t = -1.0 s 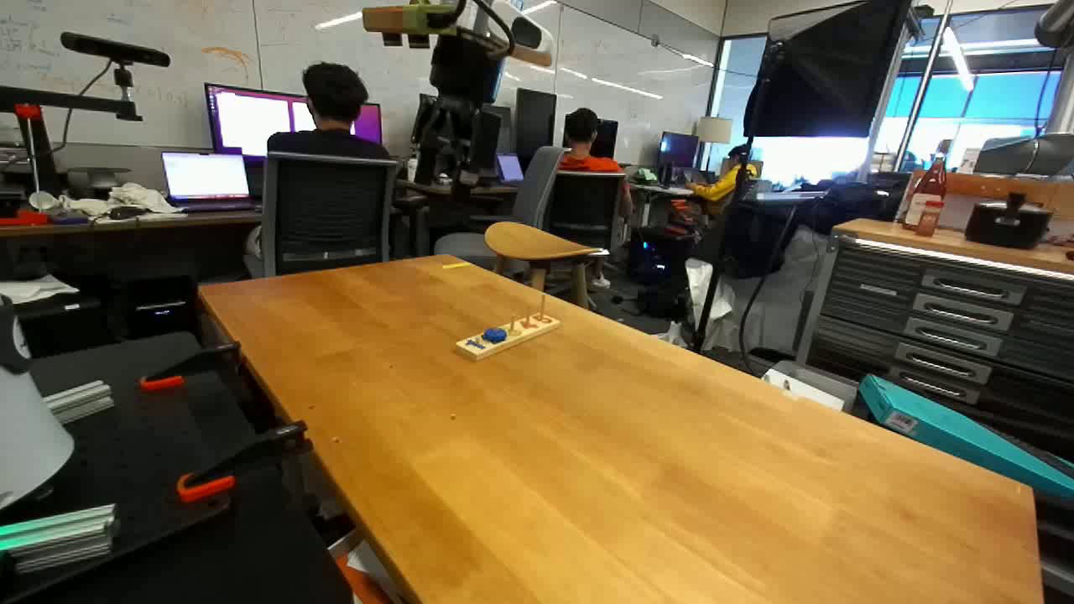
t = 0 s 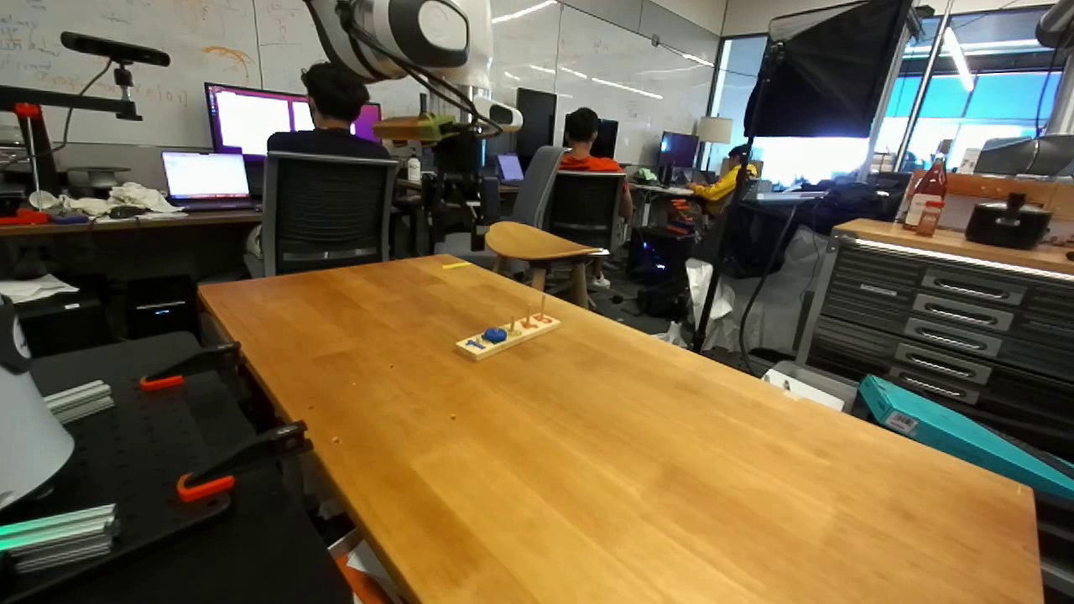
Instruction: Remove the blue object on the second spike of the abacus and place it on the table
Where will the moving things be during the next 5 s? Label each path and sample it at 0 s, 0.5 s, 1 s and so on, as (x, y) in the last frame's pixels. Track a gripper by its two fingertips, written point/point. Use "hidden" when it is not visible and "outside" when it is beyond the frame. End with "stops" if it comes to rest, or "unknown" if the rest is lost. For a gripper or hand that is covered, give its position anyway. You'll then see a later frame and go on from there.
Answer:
gripper: (477, 250)/(440, 242) (508, 293)/(473, 284) (516, 319)/(483, 307) (507, 337)/(476, 323) stops

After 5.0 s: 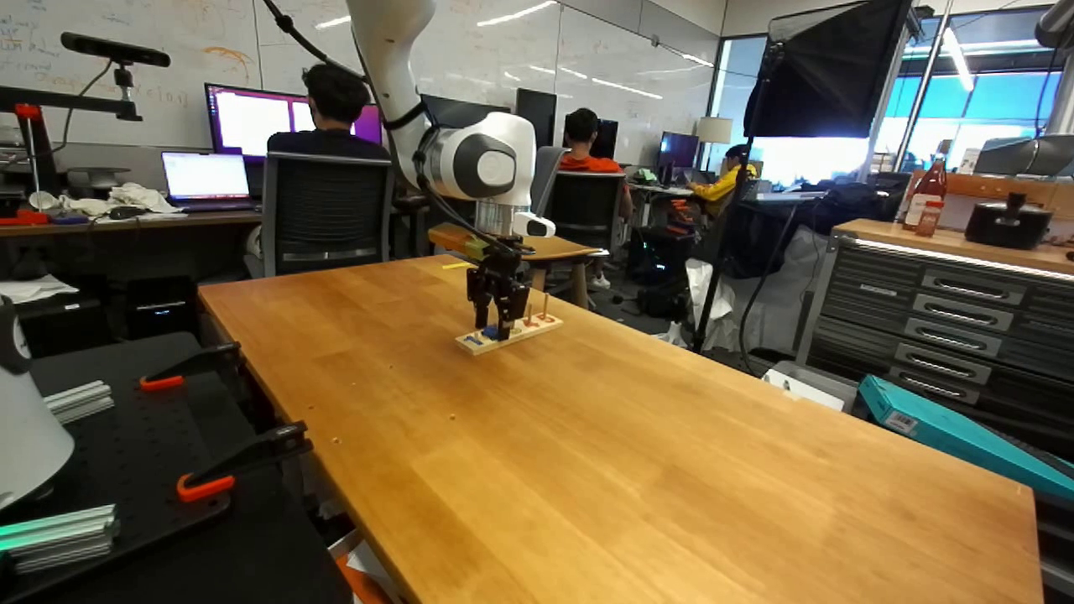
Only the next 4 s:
blue ring: (493, 332) (493, 332) (492, 331) (492, 329) (505, 321) (521, 312) (529, 337) (530, 360) (530, 361)
gripper: (503, 339)/(482, 329) (505, 338)/(476, 322) (499, 339)/(482, 329) (499, 336)/(485, 329) (500, 320)/(486, 312) (526, 302)/(511, 296) (537, 352)/(523, 343) (531, 314)/(500, 301) (496, 206)/(462, 201)

